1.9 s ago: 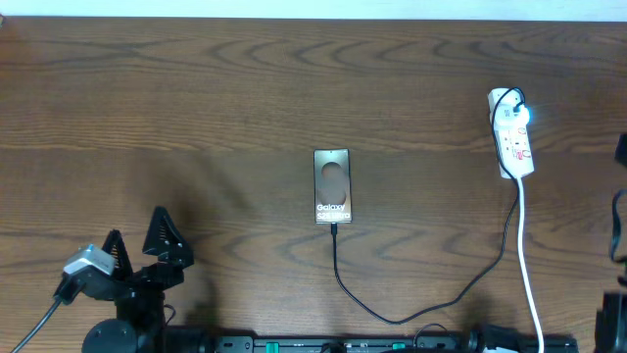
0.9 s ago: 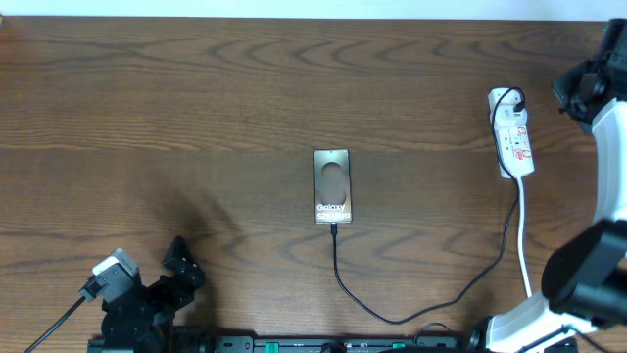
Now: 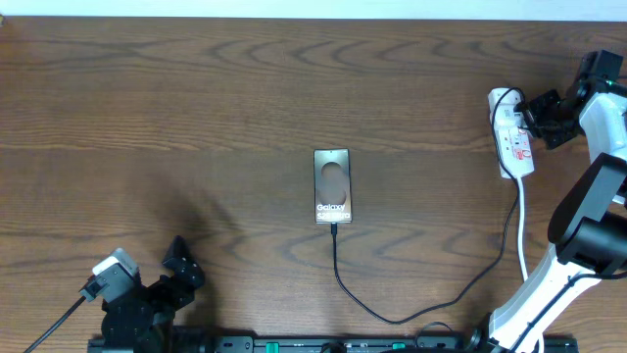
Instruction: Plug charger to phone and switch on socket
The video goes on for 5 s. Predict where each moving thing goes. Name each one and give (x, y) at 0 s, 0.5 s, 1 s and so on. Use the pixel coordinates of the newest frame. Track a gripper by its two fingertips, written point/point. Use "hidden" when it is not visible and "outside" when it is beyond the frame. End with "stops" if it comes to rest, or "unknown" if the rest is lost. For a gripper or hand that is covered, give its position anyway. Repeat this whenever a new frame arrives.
robot's left gripper: (136, 266)/(179, 239) (136, 266)/(179, 239) (136, 266)/(179, 239) (131, 254)/(174, 229) (120, 219)/(162, 198) (138, 199)/(176, 183) (147, 203)/(184, 186) (151, 210)/(193, 193) (153, 207)/(201, 196) stops
robot's right gripper: (526, 123)/(526, 123) (525, 126)/(525, 126) (522, 126)/(522, 126) (613, 73)/(613, 73) outside outside outside outside outside outside outside

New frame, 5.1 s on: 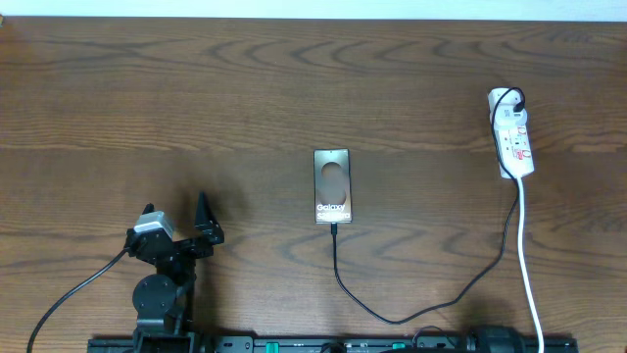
robot's right gripper: outside outside outside outside (572, 224)/(596, 254) (504, 186)/(526, 206) (481, 191)/(518, 209) (478, 193)/(519, 209) (478, 193)/(525, 207) (467, 196)/(520, 203) (469, 196)/(522, 203)

